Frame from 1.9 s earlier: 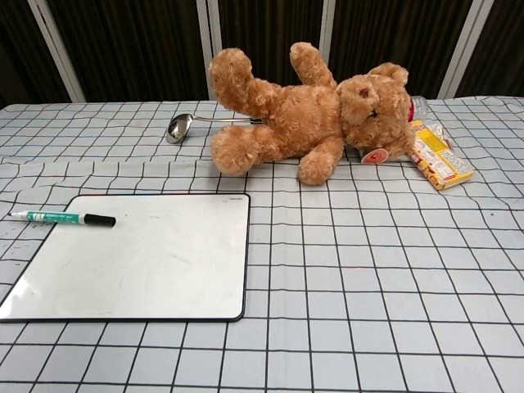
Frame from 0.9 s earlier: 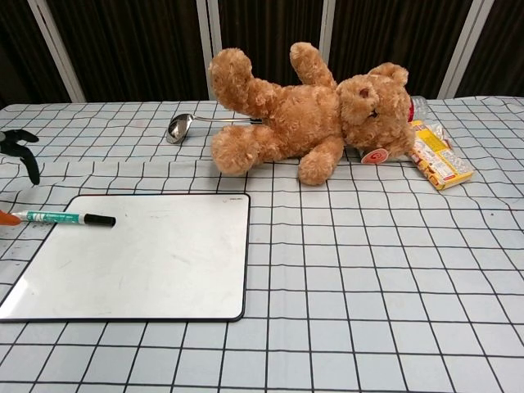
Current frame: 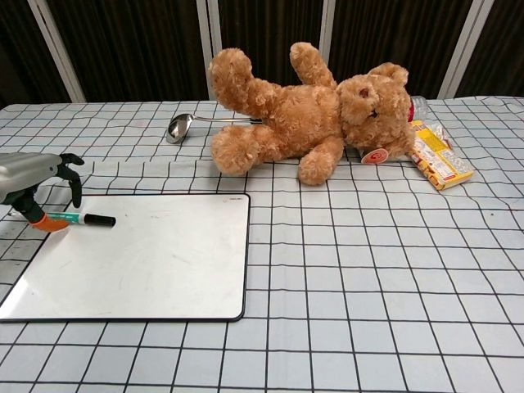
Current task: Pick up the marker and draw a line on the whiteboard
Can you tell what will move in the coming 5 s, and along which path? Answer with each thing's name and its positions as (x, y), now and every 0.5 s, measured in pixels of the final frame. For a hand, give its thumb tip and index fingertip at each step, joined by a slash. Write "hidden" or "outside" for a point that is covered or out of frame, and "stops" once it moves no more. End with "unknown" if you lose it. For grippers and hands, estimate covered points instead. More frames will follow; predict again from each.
green and white marker with black cap: (64, 218) (64, 218) (63, 218) (103, 151) (160, 158) (186, 181) (187, 189) (185, 192) (185, 192) (183, 182) (191, 192)
robot hand with orange thumb: (67, 223)/(77, 206) (74, 228)/(82, 212) (77, 225)/(80, 214) (111, 156)/(109, 140) (167, 159)/(170, 135) (192, 182)/(201, 153) (194, 190)/(203, 159) (192, 193)/(201, 161) (192, 194)/(201, 161) (191, 182)/(199, 152) (198, 192)/(207, 164)

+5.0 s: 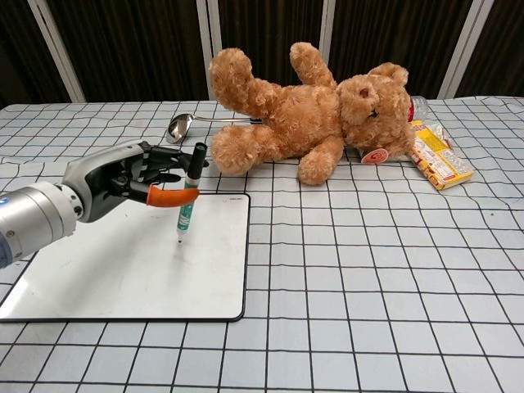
green and white marker with black cap: (191, 192) (173, 190) (142, 160) (143, 156) (162, 173) (167, 180) (164, 183) (155, 190) (130, 186) (111, 127) (69, 162)
robot hand with orange thumb: (198, 192)/(207, 164) (181, 191)/(185, 170) (150, 160)/(156, 137) (151, 156)/(160, 131) (169, 173)/(178, 149) (175, 179)/(183, 156) (172, 183)/(179, 159) (164, 189)/(170, 166) (140, 186)/(146, 165) (120, 128)/(130, 108) (79, 169)/(77, 150)

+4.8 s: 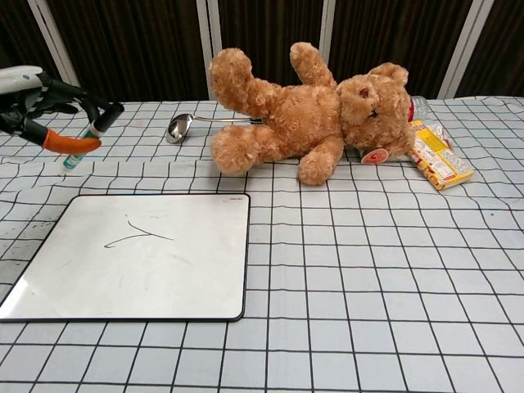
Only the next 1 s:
green and white marker with black cap: (90, 139) (37, 196) (64, 199)
robot hand with orange thumb: (100, 143)/(97, 124) (47, 206)/(47, 189) (38, 223)/(47, 192)

